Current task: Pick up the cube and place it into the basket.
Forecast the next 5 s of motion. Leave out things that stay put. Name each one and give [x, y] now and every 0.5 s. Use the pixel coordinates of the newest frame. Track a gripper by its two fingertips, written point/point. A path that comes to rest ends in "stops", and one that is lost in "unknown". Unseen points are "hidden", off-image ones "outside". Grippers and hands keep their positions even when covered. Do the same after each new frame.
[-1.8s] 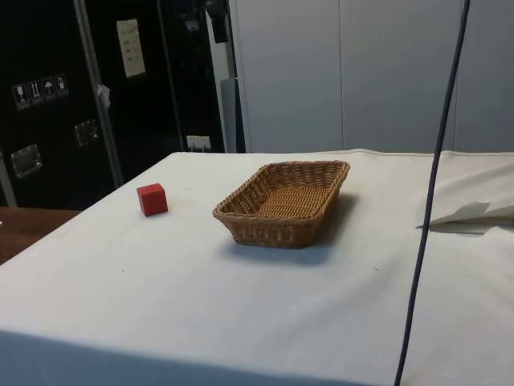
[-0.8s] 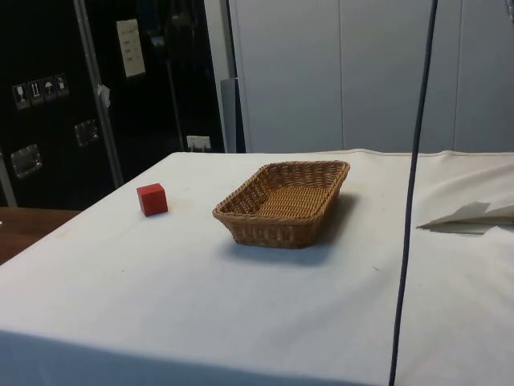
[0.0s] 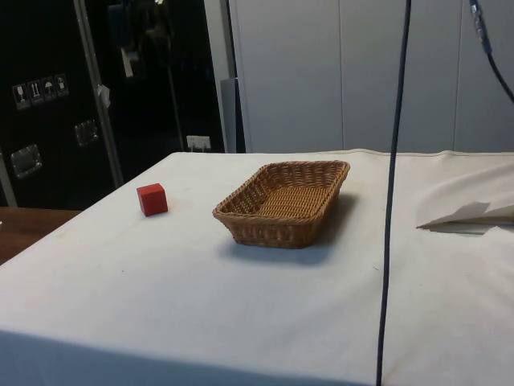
black two-finger gripper: [137, 76]/[169, 66] [137, 83]/[170, 71] [136, 89]/[170, 76] [132, 99]/[168, 85] [123, 121]/[161, 105] [117, 144]/[159, 127] [113, 164]/[158, 147] [119, 174]/[163, 156] [126, 182]/[169, 165] [130, 190]/[172, 175] [127, 200]/[168, 186]

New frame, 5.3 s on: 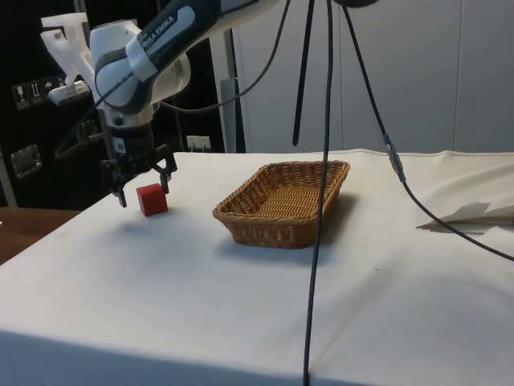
red cube: [152, 199] [152, 199] [153, 199] [153, 196] [150, 184] [149, 164] [149, 145] [151, 129] [155, 114] [161, 108] [166, 106]
black two-finger gripper: [124, 206]/[166, 192] [130, 206]/[166, 193] [136, 205]/[165, 193] [140, 203]/[164, 191] [138, 191]/[162, 180] [135, 171]/[161, 160] [135, 152]/[162, 142] [136, 136]/[164, 126] [138, 121]/[168, 112] [145, 115]/[173, 106] [150, 113]/[177, 103]

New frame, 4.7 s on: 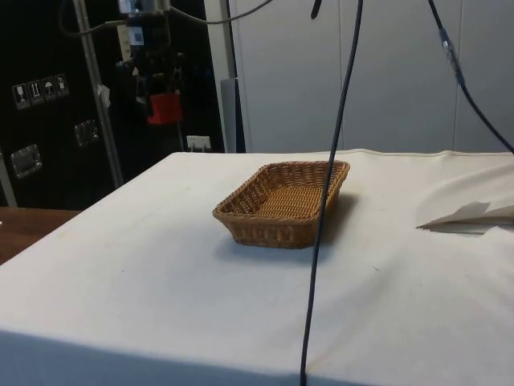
red cube: [164, 108] [167, 105] [172, 99] [176, 95] [175, 101] [192, 101] [216, 101] [240, 102] [264, 104] [286, 108] [294, 111]
black two-finger gripper: [148, 115]/[176, 105] [151, 112]/[178, 102] [156, 105]/[182, 96] [161, 101]/[186, 92] [160, 107]/[185, 98] [177, 107]/[201, 99] [202, 106]/[224, 98] [226, 107]/[248, 100] [251, 109]/[271, 102] [273, 113]/[291, 105] [282, 118]/[299, 109]

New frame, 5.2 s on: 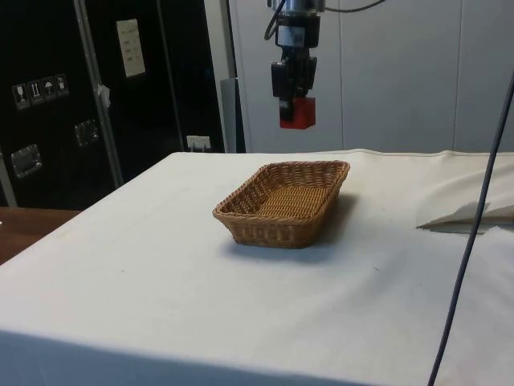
red cube: [297, 113] [296, 119] [294, 127] [291, 140] [291, 155] [290, 169] [289, 181] [289, 189] [289, 193] [288, 197] [288, 197]
black two-finger gripper: [286, 120]/[302, 111] [284, 126]/[300, 117] [282, 134]/[298, 125] [280, 147]/[296, 137] [280, 163]/[296, 153] [280, 177]/[295, 166] [279, 190]/[294, 178] [279, 198]/[294, 186] [278, 201]/[294, 187] [276, 201]/[294, 183] [272, 194]/[291, 176]

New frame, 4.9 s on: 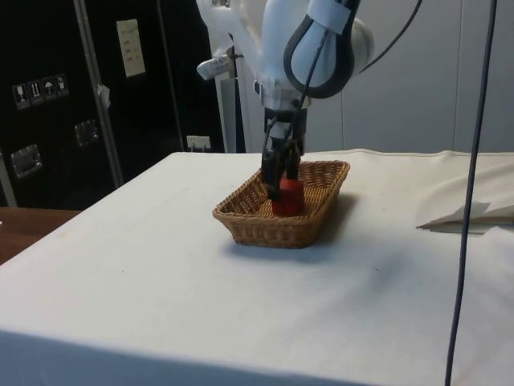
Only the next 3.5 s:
black two-finger gripper: [273, 199]/[292, 179] [268, 177]/[287, 161] [263, 156]/[282, 142] [259, 135]/[276, 123] [259, 125]/[273, 113] [258, 113]/[270, 103] [261, 102]/[271, 93] [263, 96]/[273, 88]

